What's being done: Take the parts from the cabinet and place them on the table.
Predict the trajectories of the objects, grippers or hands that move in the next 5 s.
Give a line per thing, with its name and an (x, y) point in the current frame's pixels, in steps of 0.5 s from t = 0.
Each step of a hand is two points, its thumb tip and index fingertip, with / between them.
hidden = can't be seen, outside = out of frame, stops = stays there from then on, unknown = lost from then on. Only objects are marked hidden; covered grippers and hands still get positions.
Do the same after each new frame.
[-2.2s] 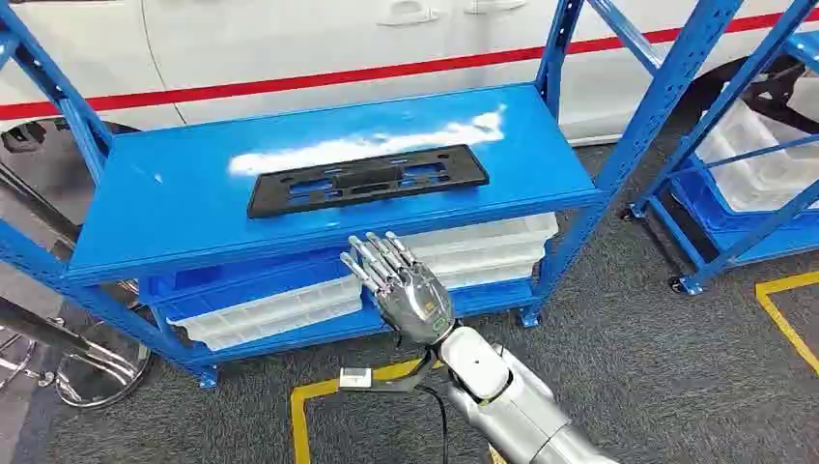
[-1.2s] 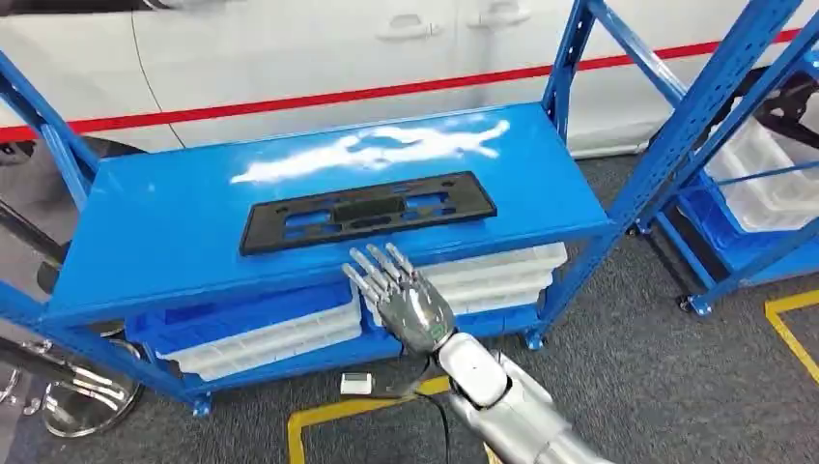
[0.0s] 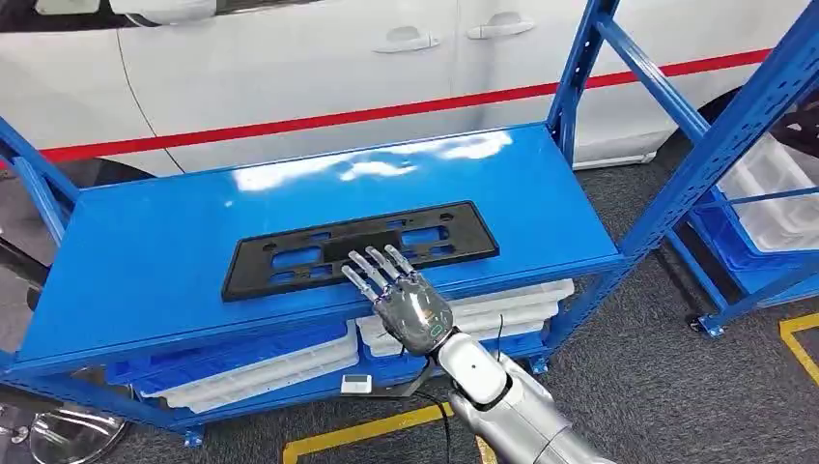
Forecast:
black license plate holder: (360, 249) (357, 266) (353, 284) (354, 296) (355, 301) (351, 282) (329, 245) (302, 234) (296, 248) (285, 273) (277, 292)
five-fingered robot hand: (374, 311)/(343, 268) (374, 310)/(343, 266) (374, 311)/(343, 267) (374, 319)/(350, 281) (377, 326)/(361, 297) (385, 317)/(375, 290) (387, 296)/(376, 257) (382, 299)/(368, 246) (382, 313)/(366, 259) (378, 335)/(357, 282) (373, 350)/(351, 300)

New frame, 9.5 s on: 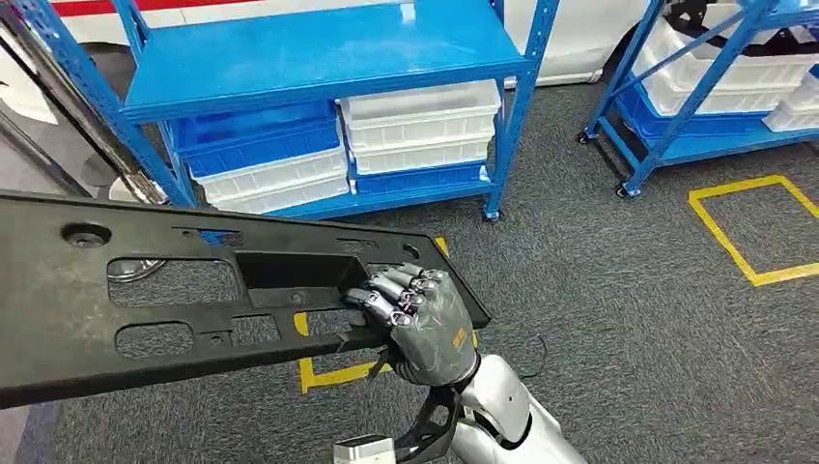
black license plate holder: (278, 288) (275, 296) (272, 303) (270, 309) (270, 308) (266, 317) stops
five-fingered robot hand: (372, 350)/(347, 295) (372, 354)/(344, 300) (371, 359)/(342, 306) (371, 363)/(340, 310) (371, 363)/(340, 310) (370, 368)/(337, 315) stops

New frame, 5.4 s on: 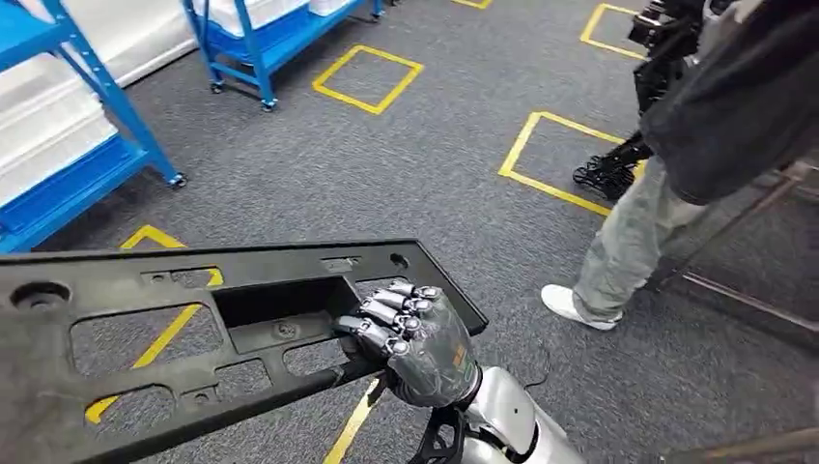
black license plate holder: (260, 323) (260, 323) (260, 323) (262, 319) (265, 314) (267, 313) (286, 304) (384, 247) (492, 210) (599, 170) (678, 163)
five-fingered robot hand: (371, 374)/(337, 323) (371, 375)/(338, 324) (371, 376)/(339, 325) (372, 374)/(339, 322) (375, 370)/(343, 318) (376, 369)/(346, 317) (390, 362)/(362, 310) (453, 308)/(438, 260) (535, 263)/(525, 221) (623, 215)/(614, 176) (710, 215)/(699, 179)
human hand: outside outside outside outside outside outside outside outside outside (147, 136)/(136, 146) (127, 146)/(115, 158)

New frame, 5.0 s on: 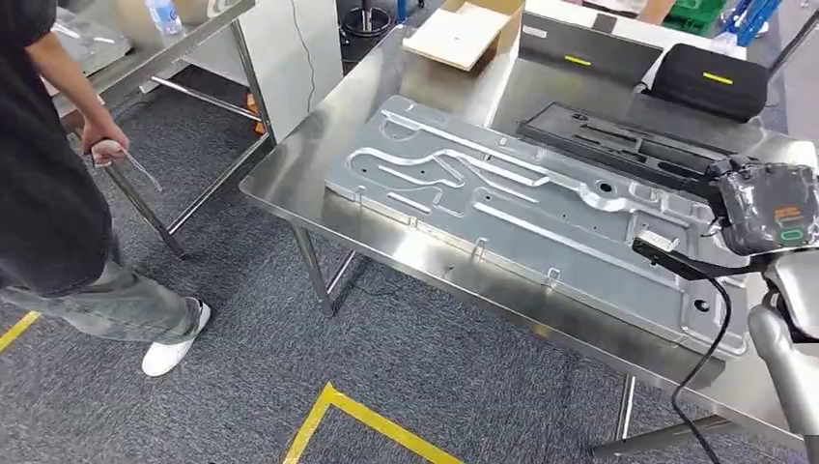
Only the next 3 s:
black license plate holder: (678, 163) (685, 183) (617, 236) (585, 282) (595, 277) (596, 266) (591, 250)
five-fingered robot hand: (710, 215)/(699, 179) (710, 223)/(699, 186) (671, 241)/(646, 154) (644, 256)/(640, 168) (643, 260)/(643, 172) (643, 260)/(647, 171) (644, 258)/(650, 167)
human hand: (127, 146)/(115, 158) (102, 165)/(91, 178) (102, 164)/(90, 177) (87, 174)/(74, 187) (95, 172)/(82, 184) (103, 163)/(90, 177) (110, 151)/(99, 165)

